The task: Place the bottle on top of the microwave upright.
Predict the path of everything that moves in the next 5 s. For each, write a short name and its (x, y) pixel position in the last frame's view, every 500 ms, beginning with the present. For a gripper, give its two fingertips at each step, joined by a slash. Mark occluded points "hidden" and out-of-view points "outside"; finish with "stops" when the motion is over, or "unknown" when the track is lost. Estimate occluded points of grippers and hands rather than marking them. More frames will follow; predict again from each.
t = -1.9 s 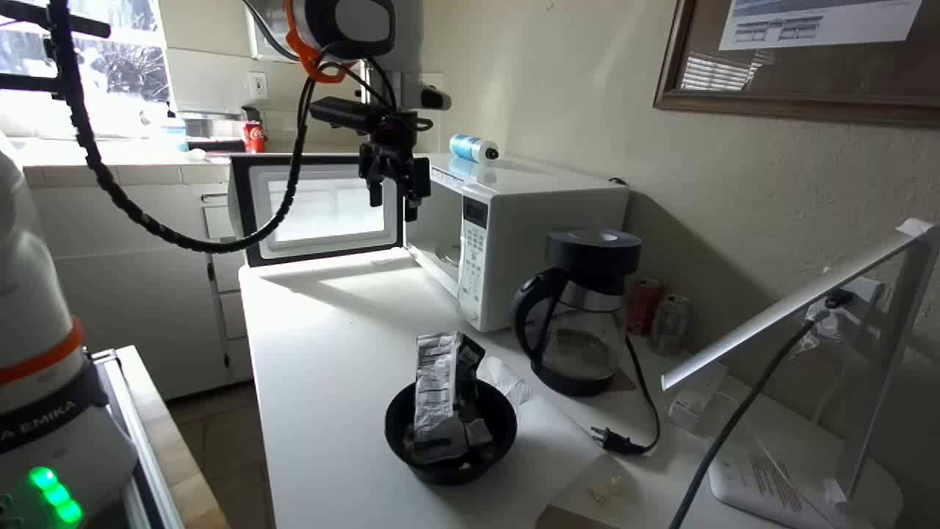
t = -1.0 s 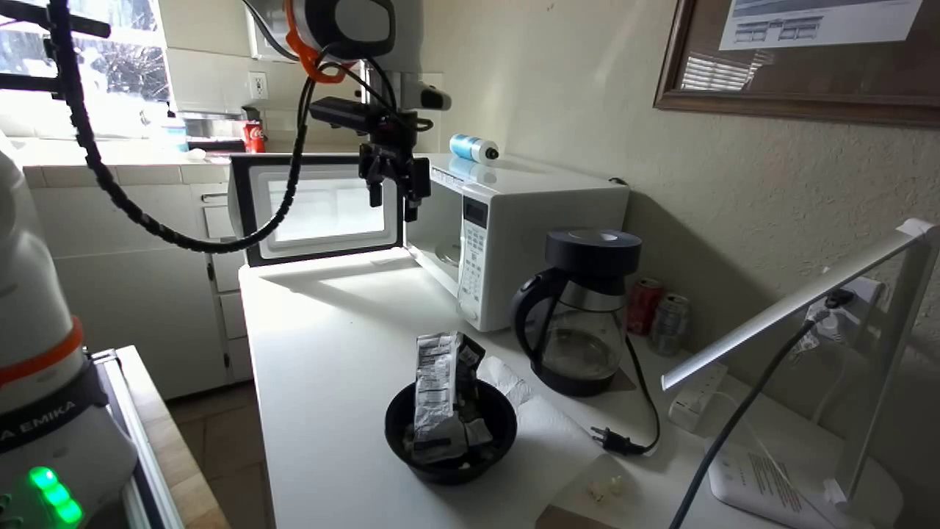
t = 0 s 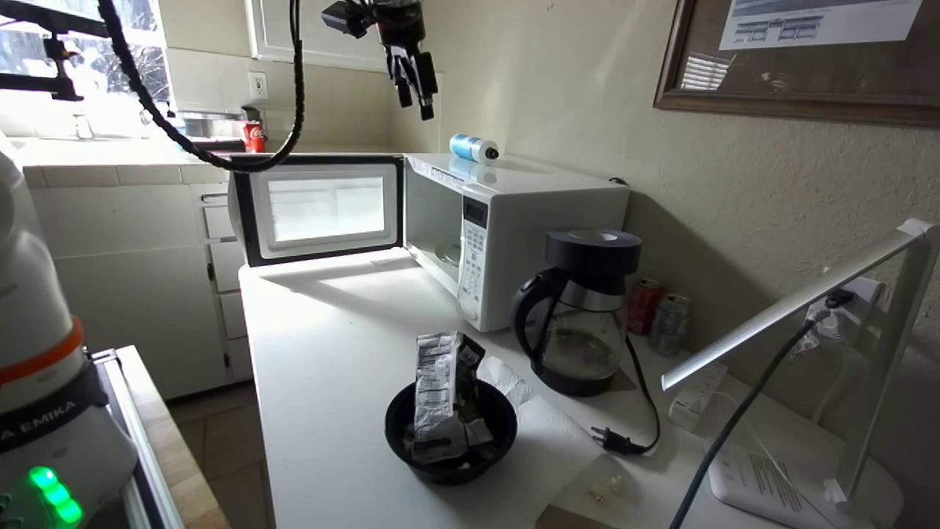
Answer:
gripper: (428, 120)/(408, 109) (429, 116)/(410, 105) (455, 98)/(450, 82) (483, 108)/(488, 89) (480, 111)/(493, 93) (469, 123)/(489, 108) (484, 132)/(506, 116) (491, 145)/(511, 129) (488, 147)/(503, 136) (484, 153)/(498, 145) (484, 157)/(495, 150)

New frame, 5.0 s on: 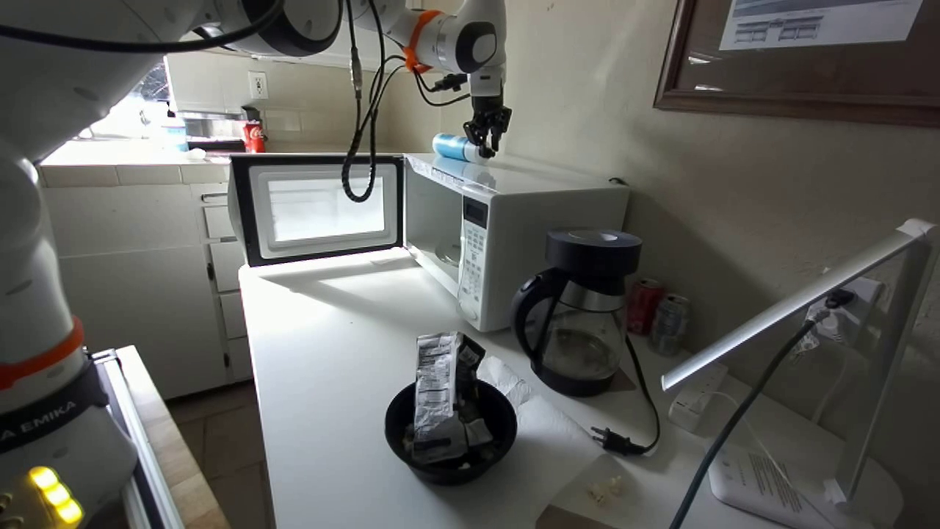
white bottle with blue label and black cap: (461, 148) (462, 147) (462, 139) (462, 114) (470, 91) (482, 90) (487, 90) (490, 88) (503, 87) (496, 97) (497, 95)
gripper: (484, 157)/(495, 150) (483, 165)/(493, 160) (491, 151)/(498, 147) (495, 99)/(501, 97) (504, 53)/(511, 55) (510, 34)/(517, 39) (512, 29)/(520, 34) (513, 29)/(521, 34) (520, 22)/(530, 26) (510, 35)/(520, 37) (510, 35)/(520, 37)

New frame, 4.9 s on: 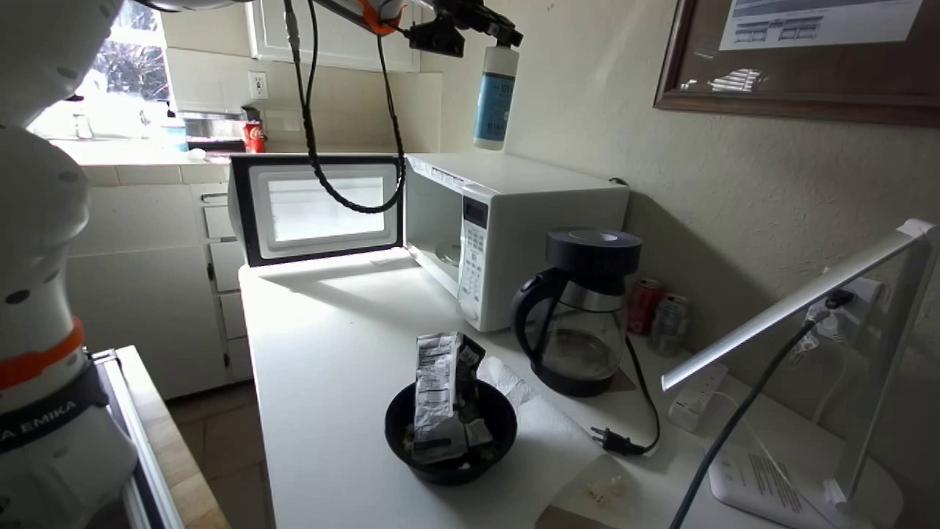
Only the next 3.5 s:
white bottle with blue label and black cap: (496, 96) (498, 95) (500, 95) (502, 104) (507, 121) (508, 130) stops
gripper: (510, 34)/(520, 37) (512, 33)/(521, 36) (514, 33)/(522, 35) (513, 49)/(520, 50) (518, 70)/(524, 70) (516, 75)/(527, 75) (506, 57)/(527, 57) (479, 23)/(496, 34)

